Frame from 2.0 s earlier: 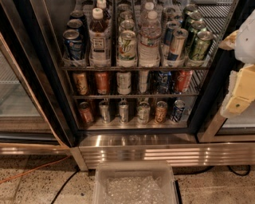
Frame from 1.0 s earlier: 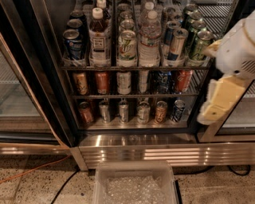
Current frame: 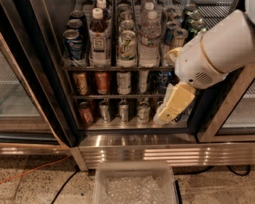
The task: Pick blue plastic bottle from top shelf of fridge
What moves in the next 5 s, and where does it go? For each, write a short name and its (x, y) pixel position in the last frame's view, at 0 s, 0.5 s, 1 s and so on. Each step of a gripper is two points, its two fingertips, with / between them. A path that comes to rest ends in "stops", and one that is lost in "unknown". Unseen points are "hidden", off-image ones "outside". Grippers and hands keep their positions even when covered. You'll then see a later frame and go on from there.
robot gripper with yellow fingers: (156, 122)/(165, 55) (147, 118)/(160, 56) (129, 107)/(151, 55) (116, 95)/(142, 50) (107, 92)/(136, 50) (96, 90)/(130, 52) (75, 86)/(120, 56) (63, 86)/(118, 60) (60, 82)/(118, 58) (61, 76)/(119, 54) (62, 69)/(120, 49)

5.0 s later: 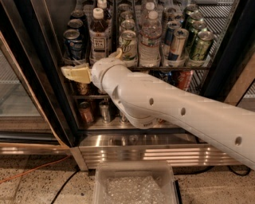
robot gripper with yellow fingers: (62, 69)/(120, 49) (62, 62)/(119, 42) (63, 57)/(120, 38) (66, 54)/(118, 38) (69, 53)/(115, 38) (70, 53)/(115, 38) (71, 53)/(116, 39) (73, 51)/(113, 39) (74, 50)/(110, 40) (76, 48)/(112, 39) (79, 44)/(114, 37)

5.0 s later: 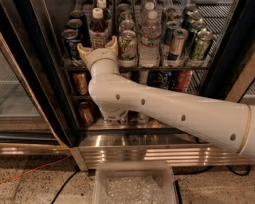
tea bottle with white cap: (100, 39) (100, 39) (100, 39) (99, 39) (99, 39) (99, 38) (98, 37) (98, 35) (99, 32) (99, 28) (101, 25)
robot gripper with yellow fingers: (79, 44)/(114, 37) (80, 43)/(113, 36) (83, 40)/(113, 35) (85, 39)/(113, 34) (86, 38)/(112, 34) (86, 38)/(110, 34) (86, 38)/(109, 34) (86, 35)/(110, 31) (87, 32)/(111, 28) (86, 29)/(111, 25) (88, 26)/(114, 23)

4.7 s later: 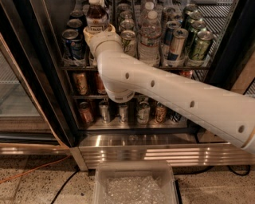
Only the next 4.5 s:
tea bottle with white cap: (98, 27) (103, 24) (103, 28) (101, 37) (101, 41) (102, 44) (104, 45) (108, 45) (109, 45) (105, 56)
tea bottle with white cap: (102, 26) (102, 30) hidden hidden hidden (100, 39) stops
robot gripper with yellow fingers: (85, 28)/(111, 25) (90, 25)/(116, 21) (90, 30)/(116, 26) (88, 38)/(114, 35) (88, 43)/(114, 39) (89, 45)/(115, 41) (90, 45)/(117, 42) (94, 45)/(121, 43) (96, 47)/(123, 43) (92, 56)/(119, 52)

